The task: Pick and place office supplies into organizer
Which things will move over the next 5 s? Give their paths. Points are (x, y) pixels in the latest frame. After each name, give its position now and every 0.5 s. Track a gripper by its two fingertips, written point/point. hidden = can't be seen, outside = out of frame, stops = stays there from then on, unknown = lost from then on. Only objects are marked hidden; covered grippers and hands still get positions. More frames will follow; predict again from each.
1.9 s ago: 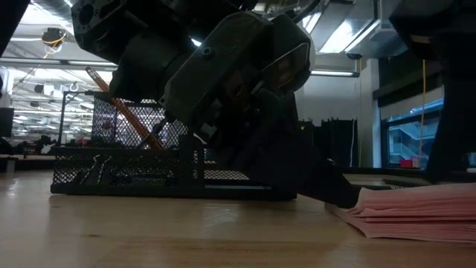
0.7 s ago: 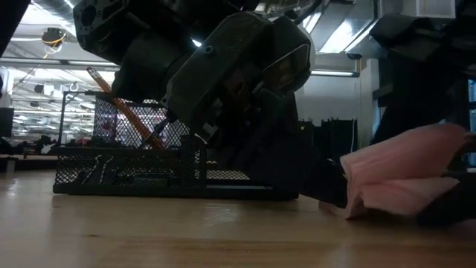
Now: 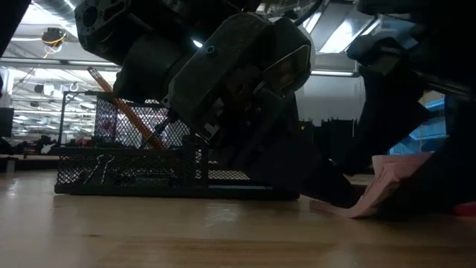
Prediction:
pink sticky note pad: (383, 186) (394, 192) (400, 202) (386, 183) (346, 113) (298, 78) (250, 109) (249, 136) (249, 149) (249, 161) (250, 177)
left gripper: (351, 206)/(361, 194) (351, 206)/(360, 195) (350, 206)/(359, 195) (347, 205)/(356, 194) outside outside (118, 41)/(157, 22) (102, 64)/(145, 50) (101, 67)/(145, 52) (100, 69)/(144, 53) (97, 72)/(142, 61)
right gripper: (378, 214)/(338, 171) (402, 215)/(390, 186) (417, 217)/(404, 188) (401, 192)/(394, 168) (353, 112)/(355, 97) (297, 69)/(306, 61) (243, 102)/(256, 94) (241, 129)/(252, 119) (239, 147)/(249, 137) (237, 165)/(246, 154) (245, 167)/(254, 155)

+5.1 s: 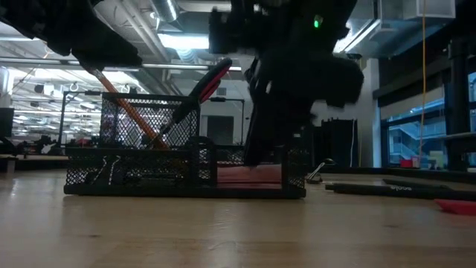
black binder clip: (314, 176) (314, 176) (314, 176) (314, 176) (314, 176) (314, 176) (314, 176) (314, 176) (310, 149) (270, 56) (189, 62)
left gripper: (97, 73)/(141, 62) (97, 74)/(141, 63) (94, 79)/(137, 71) (94, 80)/(136, 71) (94, 81)/(134, 71) (93, 84)/(129, 73) (92, 85)/(123, 77) (91, 87)/(121, 80) (91, 87)/(121, 80) (94, 75)/(125, 60) (93, 64)/(123, 45)
right gripper: (248, 165)/(257, 155) (289, 80)/(295, 77) (300, 124)/(306, 119) (313, 147)/(326, 145) (317, 162)/(338, 162) (310, 167)/(335, 168) (306, 172)/(326, 171) (307, 174)/(318, 172) (307, 144)/(315, 144) (268, 44)/(276, 46) (186, 45)/(195, 46)

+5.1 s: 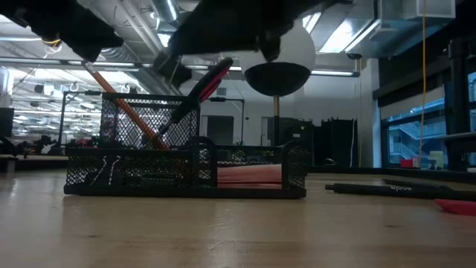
black binder clip: (171, 69) (159, 118) (154, 137) (157, 161) (161, 174) stops
left gripper: (92, 62)/(123, 42) (92, 62)/(125, 42) (92, 62)/(124, 43) (92, 63)/(124, 45) (91, 64)/(123, 48) (91, 65)/(123, 49) (91, 65)/(122, 51) (90, 67)/(121, 54) (89, 68)/(120, 56) (87, 70)/(118, 57) (85, 74)/(116, 60)
right gripper: (168, 51)/(177, 52) (151, 103)/(160, 107) (154, 124)/(161, 127) (156, 131)/(163, 135) (157, 111)/(165, 117) (232, 68)/(245, 74) (329, 128)/(335, 127) (349, 170)/(353, 166) (349, 176)/(354, 172) (348, 176)/(353, 172) (343, 180)/(348, 176)

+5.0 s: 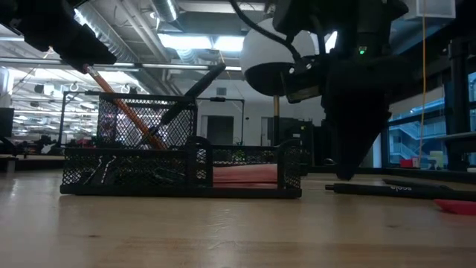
black pen with white logo: (402, 191) (402, 191) (401, 191) (400, 191) (400, 191) (399, 191) (396, 191) (394, 191) (389, 192) (390, 193) (398, 193)
right gripper: (343, 180)/(348, 176) (346, 194)/(352, 188) (344, 193)/(350, 188) (348, 193)/(352, 188) (355, 193)/(358, 188) (360, 194)/(362, 188) (355, 194)/(358, 188) (352, 194)/(355, 188) (344, 195)/(348, 189) (346, 196)/(348, 190) (356, 197)/(356, 190)

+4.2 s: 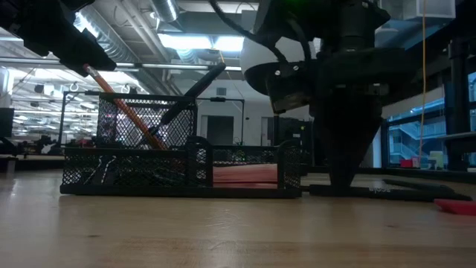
black pen with white logo: (385, 193) (393, 193) (401, 193) (408, 193) (413, 194) (417, 195) (417, 195) (417, 195) (414, 195) (408, 191) (408, 181)
right gripper: (339, 196)/(343, 190) (350, 197)/(351, 190) (360, 198)/(360, 190) (370, 199)/(368, 191) (381, 199)/(378, 192) (398, 200)/(393, 193) (398, 200)/(393, 193) (398, 200)/(393, 193) (394, 200)/(390, 193) (386, 194)/(383, 187) (376, 182)/(373, 175)

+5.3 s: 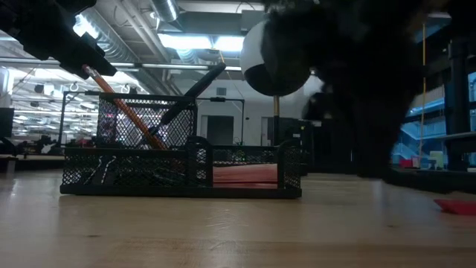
black pen with white logo: (416, 177) (313, 97) (210, 17) (168, 29) (140, 64) (131, 79) (149, 101) (155, 108) stops
right gripper: (373, 176)/(370, 170) outside outside outside (117, 65)/(120, 57) (117, 65)/(120, 58) (135, 86)/(137, 78) (143, 92)/(145, 85) stops

